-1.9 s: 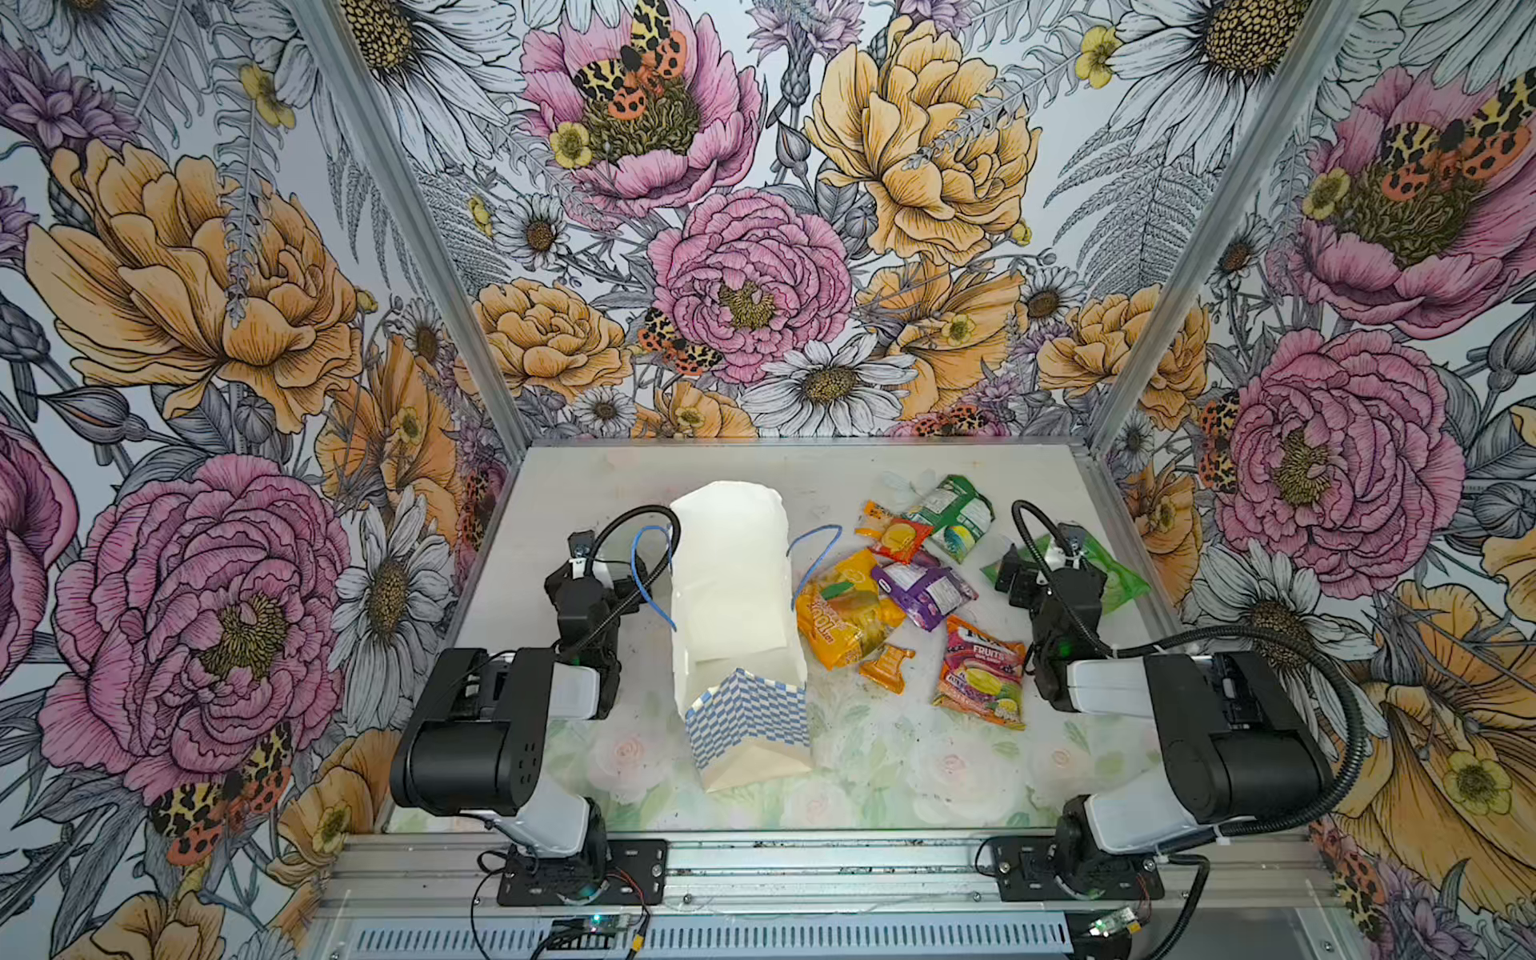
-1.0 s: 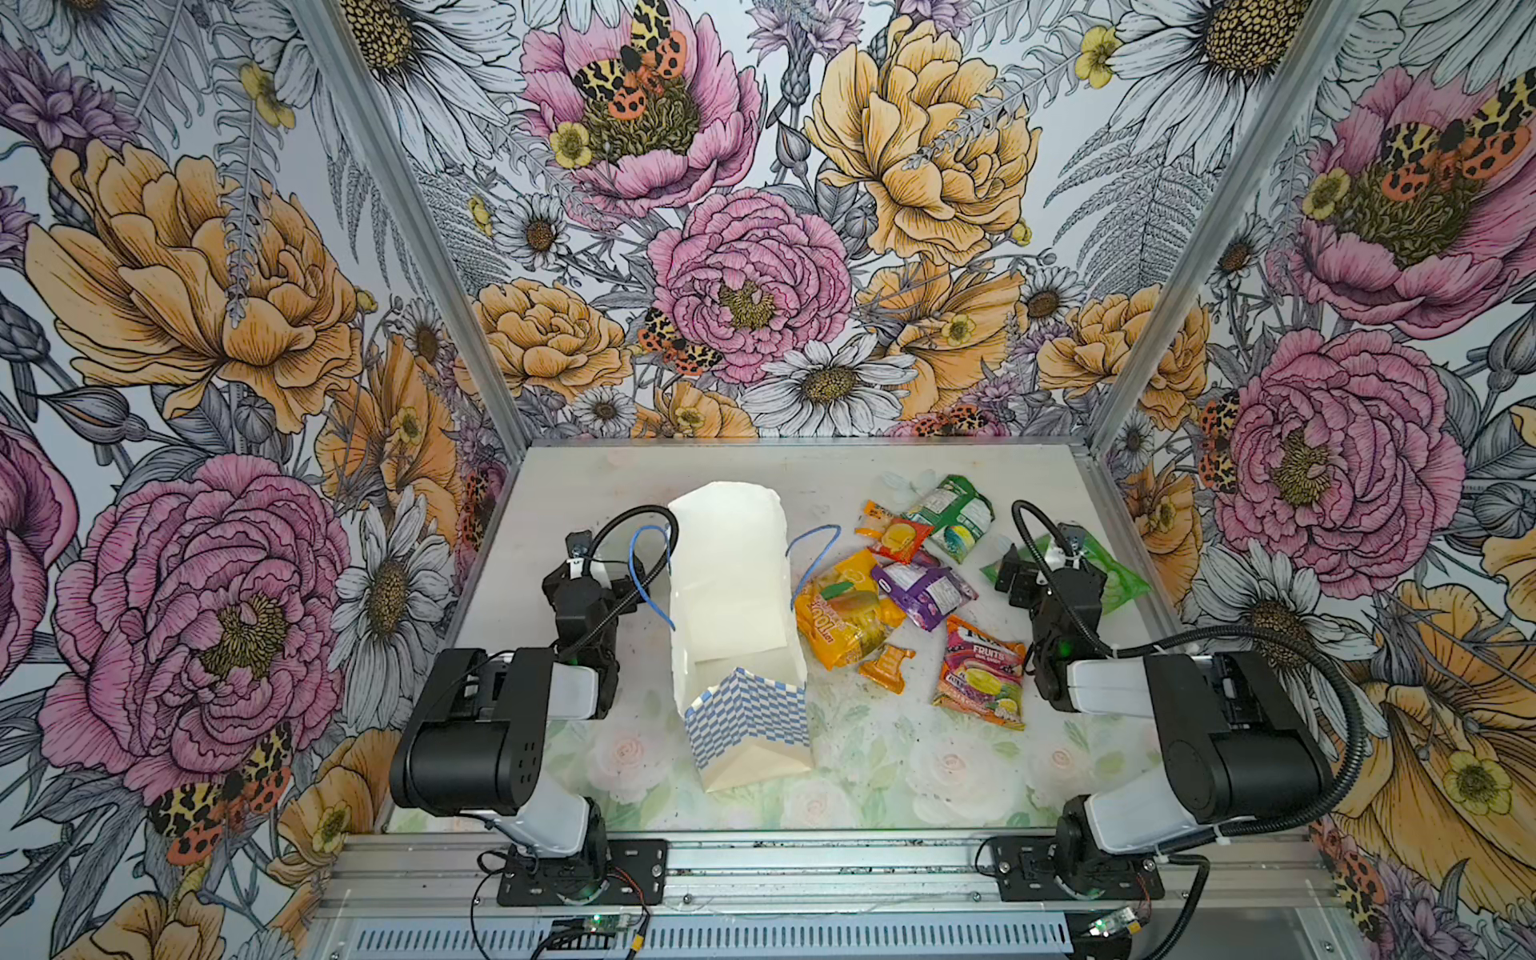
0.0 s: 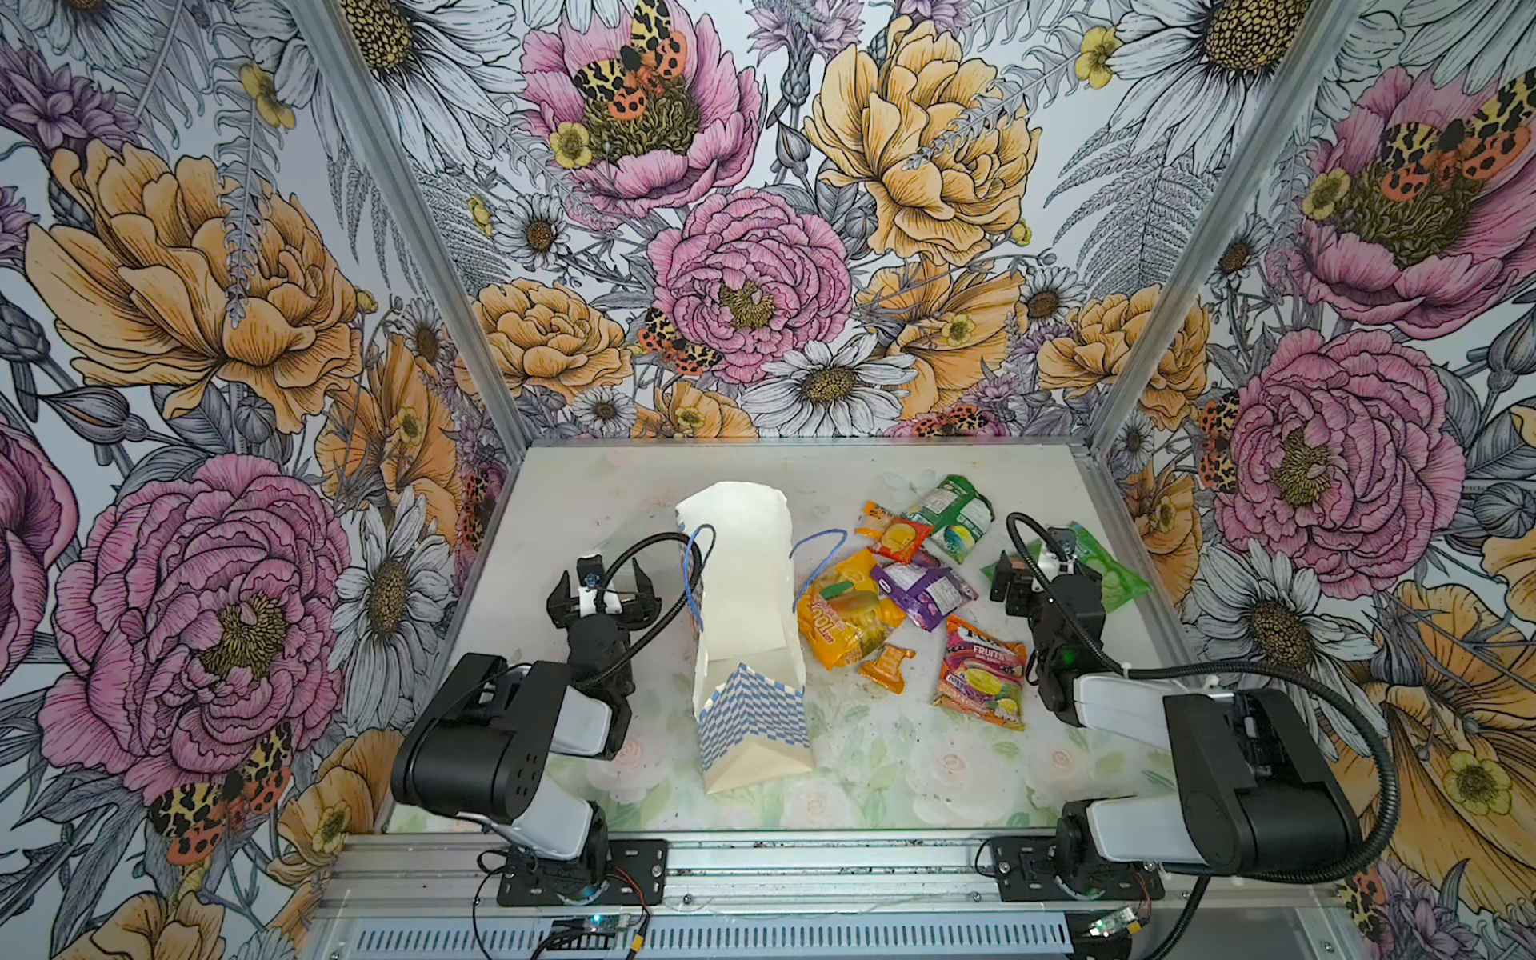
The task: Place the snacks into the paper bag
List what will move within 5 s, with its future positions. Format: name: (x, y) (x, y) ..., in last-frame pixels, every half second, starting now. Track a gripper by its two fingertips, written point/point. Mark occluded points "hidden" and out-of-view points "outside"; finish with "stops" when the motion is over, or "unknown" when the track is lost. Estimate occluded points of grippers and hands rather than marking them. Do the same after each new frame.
blue checkered paper bag: (749, 636) (734, 638) (734, 638) (734, 638) (734, 638) (734, 638) (734, 638) (724, 636) (678, 600) (662, 601) (665, 605)
robot's left gripper: (570, 573)/(633, 562) (501, 535)/(560, 495) (474, 533)/(534, 487) (540, 574)/(601, 539) (585, 675)/(638, 639) (621, 691)/(676, 663) (649, 652)/(694, 634) (659, 621)/(661, 620) (602, 570)/(603, 570) (623, 568)/(625, 568) (650, 570)/(652, 570)
robot's right gripper: (1005, 555)/(1069, 561) (1004, 511)/(1070, 519) (1051, 510)/(1101, 544) (1030, 523)/(1085, 551) (1007, 557)/(1065, 579) (994, 567)/(1054, 589) (990, 569)/(1050, 591) (988, 570)/(1047, 591) (983, 570)/(1041, 591) (992, 582)/(1050, 607) (1066, 597)/(1105, 642)

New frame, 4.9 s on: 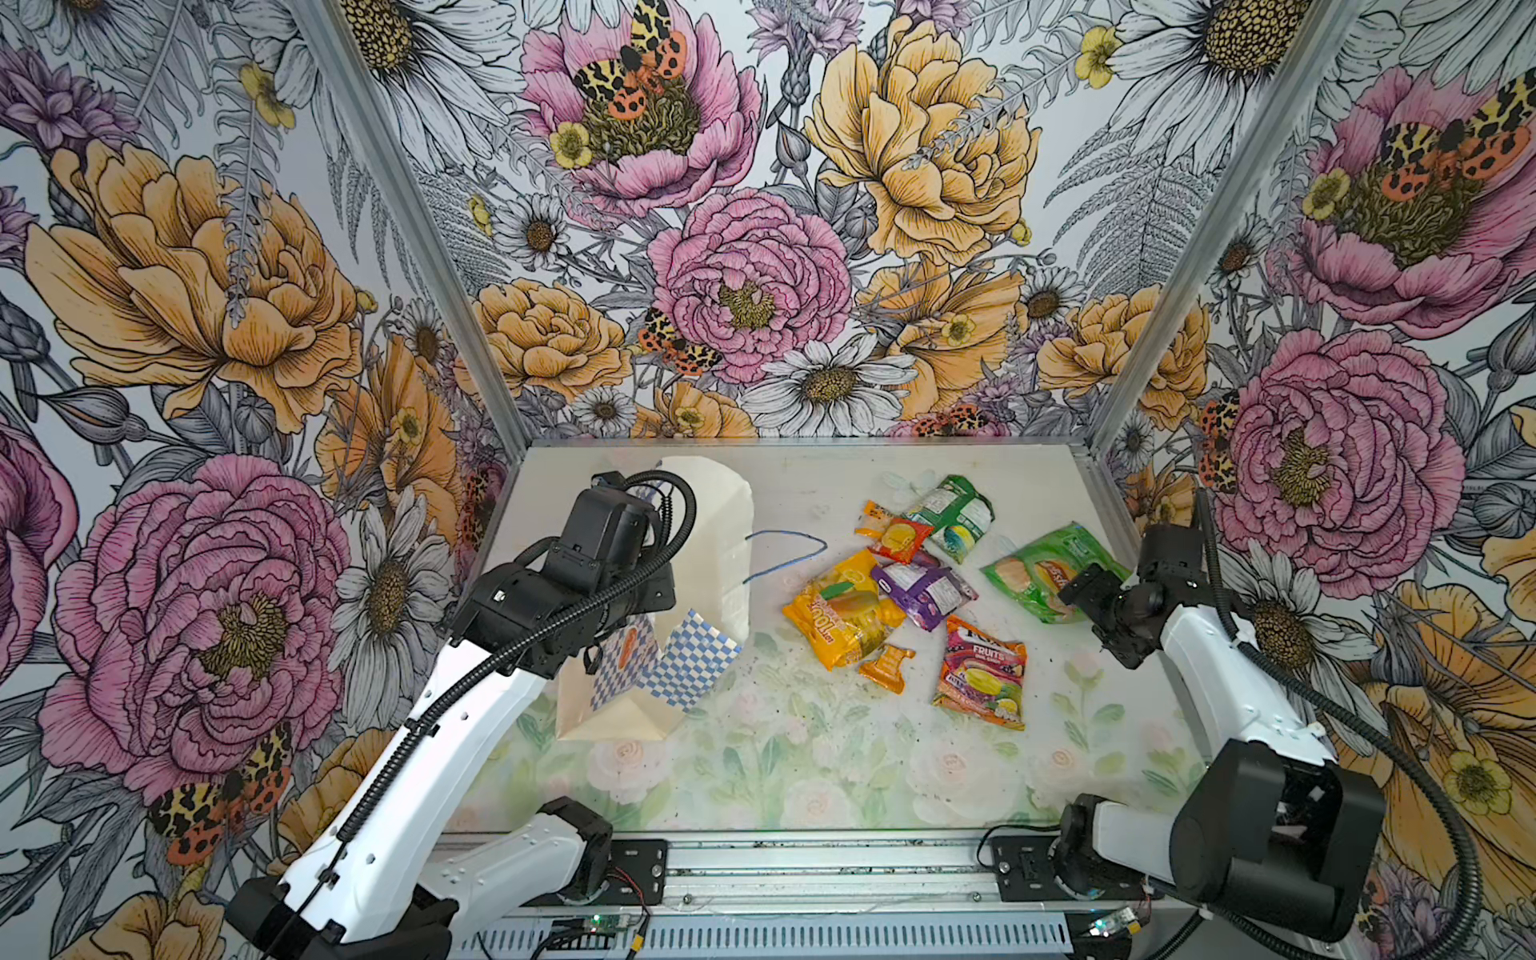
blue checkered paper bag: (662, 605) (677, 605) (679, 605) (678, 603) (691, 605) (720, 610) (720, 611) (729, 613) (744, 617) (784, 614) (780, 614)
green chip bag: (1058, 574) (1058, 574) (1056, 571) (1059, 581) (1039, 549) (987, 476) (889, 519) (827, 558) (804, 578) (796, 594) (784, 605)
robot's left gripper: (650, 570)/(651, 570) (658, 572)/(659, 572) (666, 574)/(667, 573) (668, 574)/(669, 573) (687, 568)/(689, 568) (709, 562)/(711, 562) (716, 561)/(717, 561) (715, 559)/(716, 559) (741, 565)/(742, 565) (765, 573)/(766, 573) (757, 572)/(758, 572)
robot's right gripper: (1061, 594)/(1103, 637) (1062, 595)/(1086, 631) (1057, 609)/(1063, 620) (1073, 607)/(1076, 612) (1060, 554)/(1063, 557) (986, 501)/(990, 502) (884, 539)/(888, 539) (831, 597)/(835, 597) (810, 600)/(814, 601) (802, 602)/(806, 603) (796, 617)/(800, 618)

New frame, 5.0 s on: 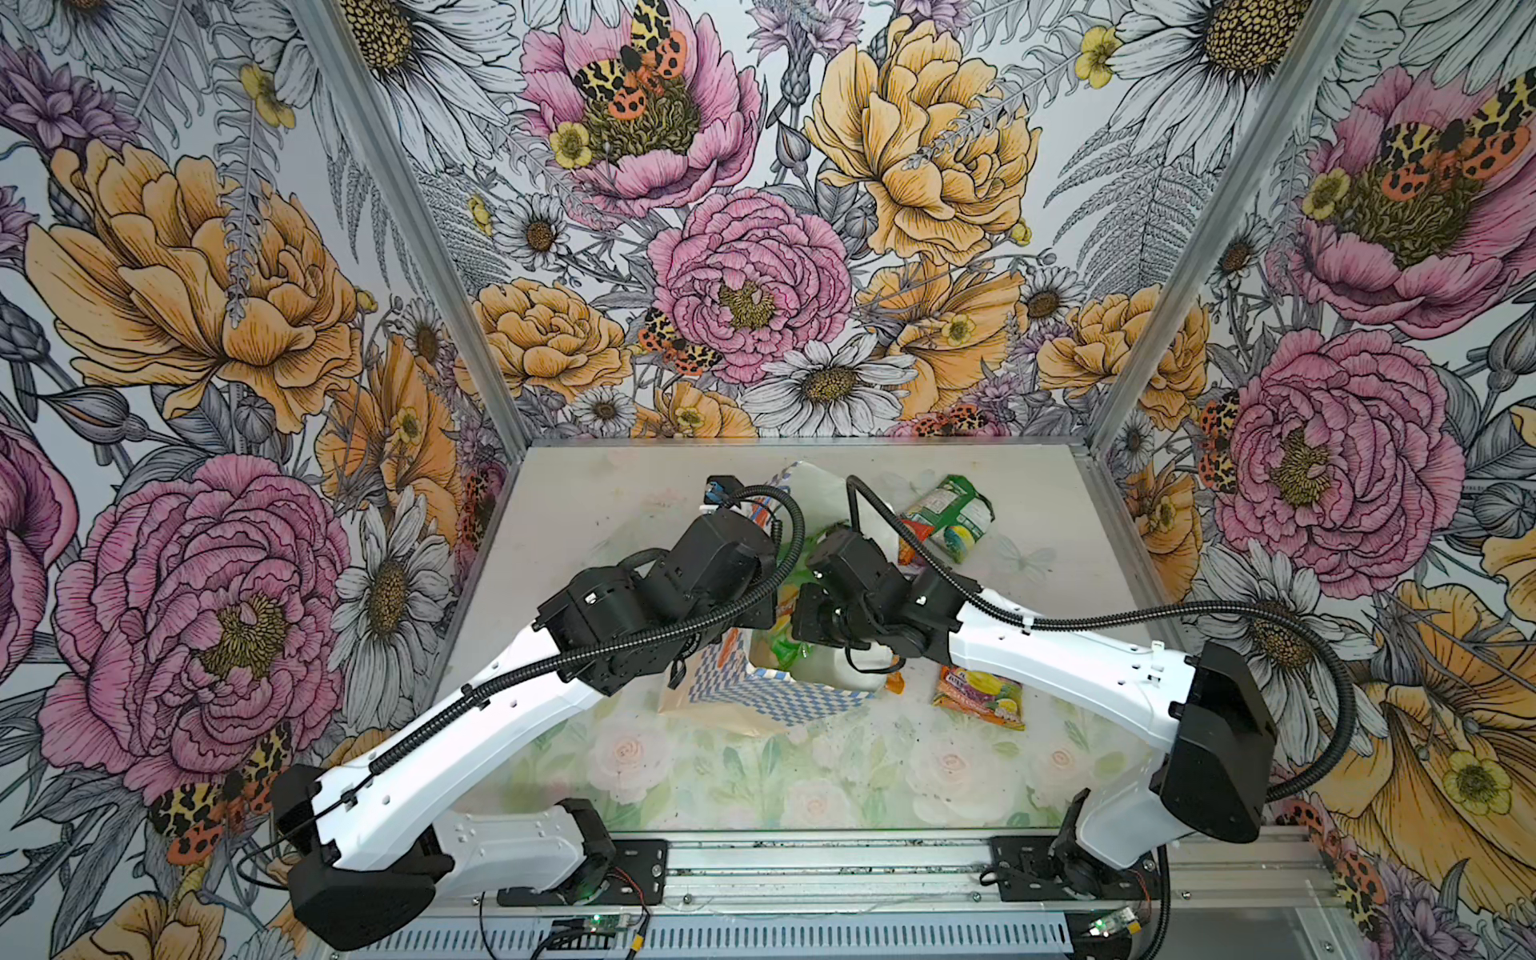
blue checkered paper bag: (780, 614) (774, 614) (766, 610) (752, 600) (735, 598) (718, 600) (709, 600) (706, 602) stops
green chip bag: (785, 605) (780, 605) (775, 601) (764, 594) (745, 594) (724, 597) (714, 596) stops
robot's left gripper: (757, 572)/(758, 572) (755, 570)/(756, 570) (746, 563)/(748, 563) (723, 552)/(725, 552) (687, 555)/(688, 555) (676, 562)/(677, 562) (673, 565)/(674, 565) stops
robot's right gripper: (796, 616)/(800, 617) (789, 624)/(800, 626) (790, 609)/(815, 614) (896, 526)/(922, 537) (930, 586)/(962, 608) (874, 610)/(907, 629) (844, 614)/(880, 635) (830, 636)/(857, 664) (814, 637)/(834, 666) (824, 645)/(826, 647) (855, 644)/(856, 644)

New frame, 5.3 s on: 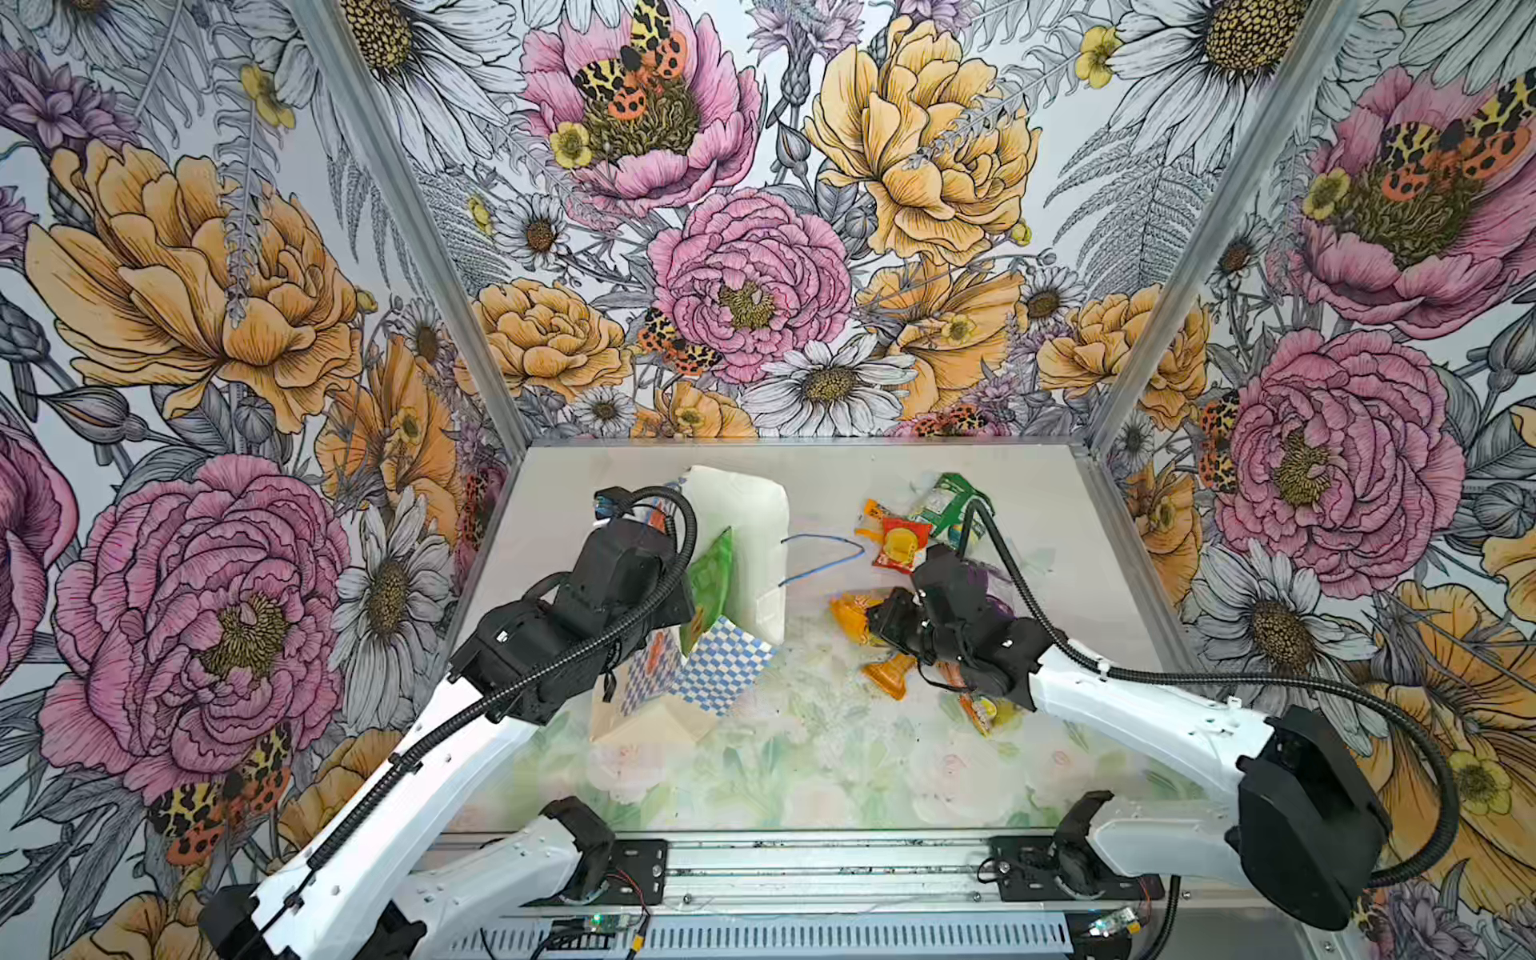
blue checkered paper bag: (694, 605) (696, 605) (718, 605) (741, 615) (758, 623) (771, 627) (778, 632) (787, 637) (793, 642) stops
green chip bag: (703, 593) (706, 593) (730, 598) (755, 612) (778, 629) (794, 645) (798, 655) (801, 664) stops
large yellow-orange snack pouch: (878, 617) (893, 617) (922, 566) (921, 541) (854, 572) (800, 619) (785, 640) (783, 648) (783, 650) stops
robot's left gripper: (670, 573)/(671, 572) (675, 573)/(677, 573) (699, 567)/(700, 567) (725, 568)/(727, 568) (736, 566)/(737, 566) (752, 574)/(753, 574) (757, 575)/(758, 575) stops
robot's right gripper: (867, 614)/(868, 615) (889, 606)/(890, 607) (932, 557)/(933, 557) (942, 510)/(943, 510) (848, 566)/(849, 565) (792, 613)/(792, 612) (780, 647)/(780, 646) (776, 641)/(777, 641) (781, 658)/(782, 657) (769, 658)/(770, 658) (756, 655)/(769, 650)

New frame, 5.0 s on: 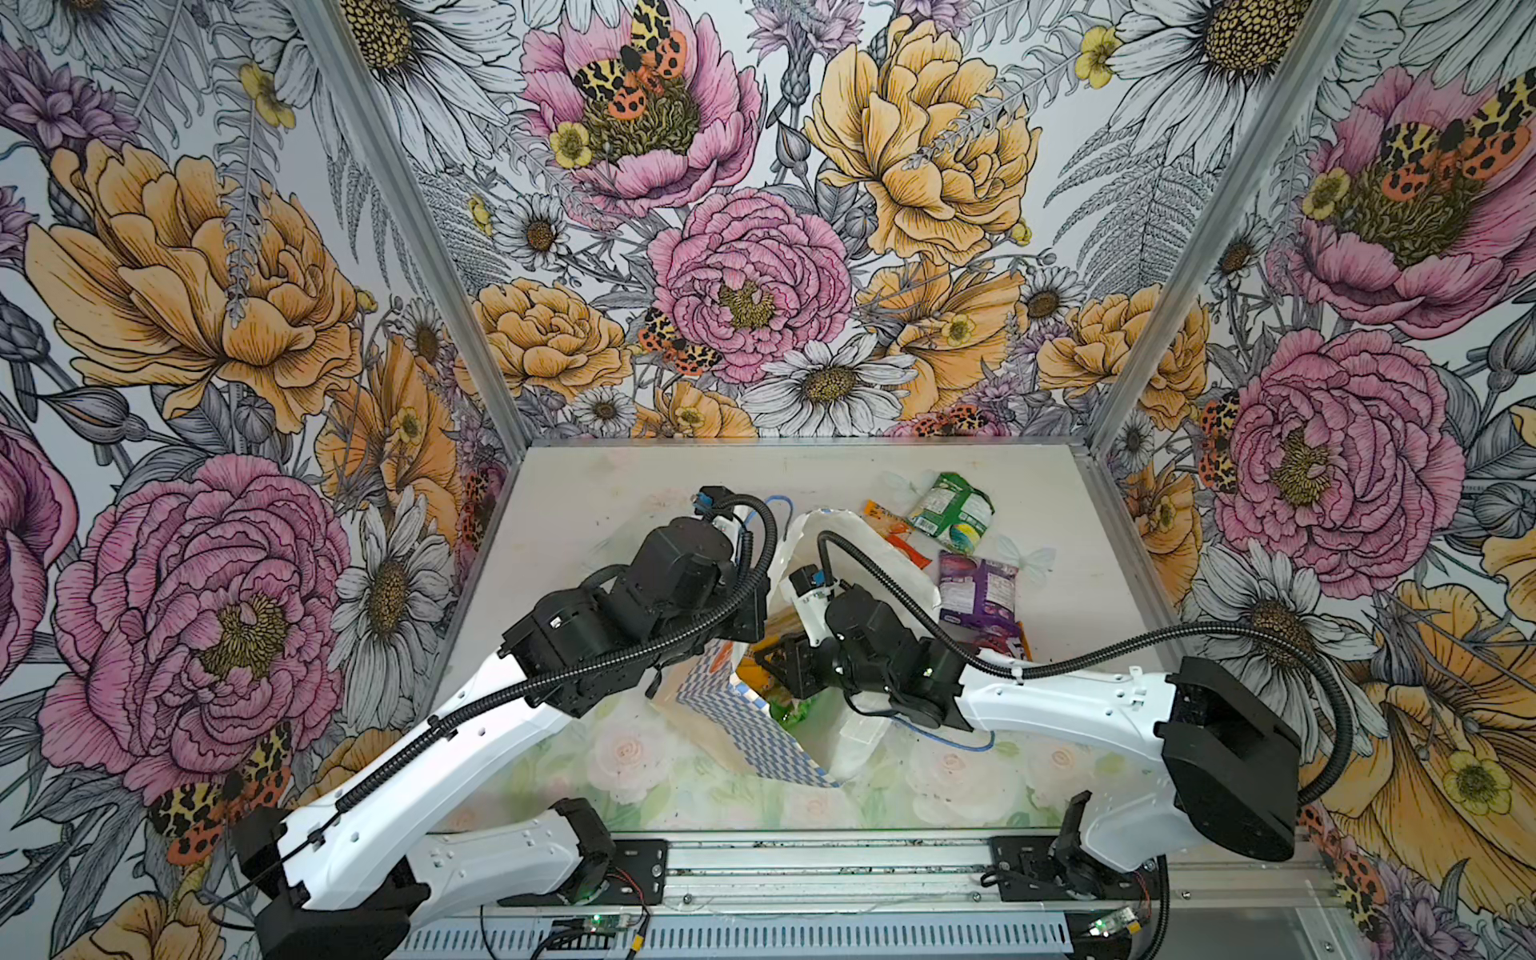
blue checkered paper bag: (797, 648) (780, 641) (761, 633) (738, 628) (712, 626) stops
green chip bag: (804, 674) (806, 670) (799, 660) (775, 647) (745, 640) stops
large yellow-orange snack pouch: (775, 658) (773, 660) (769, 654) (742, 646) (711, 642) stops
robot's left gripper: (766, 584)/(767, 584) (751, 575)/(752, 575) (711, 562)/(712, 562) (678, 560)/(679, 560) (646, 567)/(647, 566) (636, 571)/(637, 570) (634, 576)/(636, 576) (636, 576)/(638, 576) stops
robot's right gripper: (757, 656)/(768, 652) (755, 635)/(782, 623) (775, 578)/(810, 570) (887, 535)/(924, 532) (969, 555)/(1008, 571) (979, 592)/(1008, 622) (962, 598)/(978, 633) (961, 603)/(971, 639) (963, 597)/(967, 626) (966, 595)/(966, 596) (973, 604)/(973, 605)

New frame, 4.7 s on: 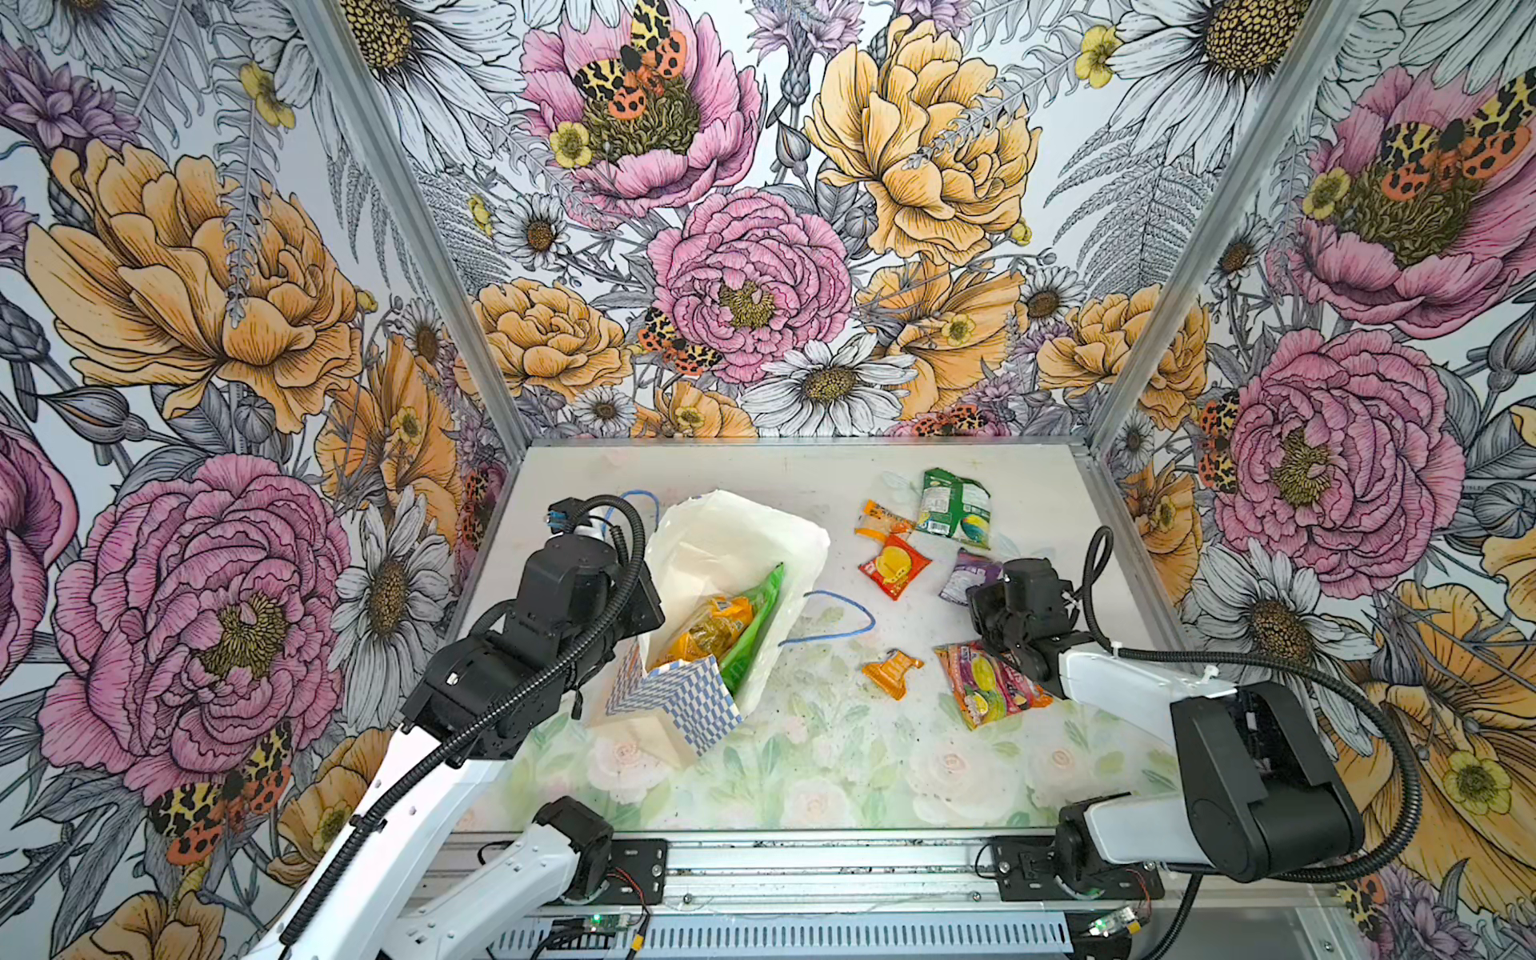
purple snack pouch: (979, 583) (982, 593) (977, 576) (913, 575) (849, 574) (782, 610) (756, 622) (744, 612) stops
robot's left gripper: (646, 576)/(647, 576) (658, 578)/(660, 577) (678, 577)/(679, 577) (686, 580)/(687, 580) stops
robot's right gripper: (973, 597)/(974, 598) (974, 601)/(974, 602) (977, 583)/(977, 584) (955, 528)/(956, 529) (881, 548)/(882, 547) (794, 617)/(795, 617) (763, 627)/(764, 627) (749, 614)/(750, 614) (745, 621)/(746, 621) (746, 616)/(747, 615) (746, 616)/(758, 612)

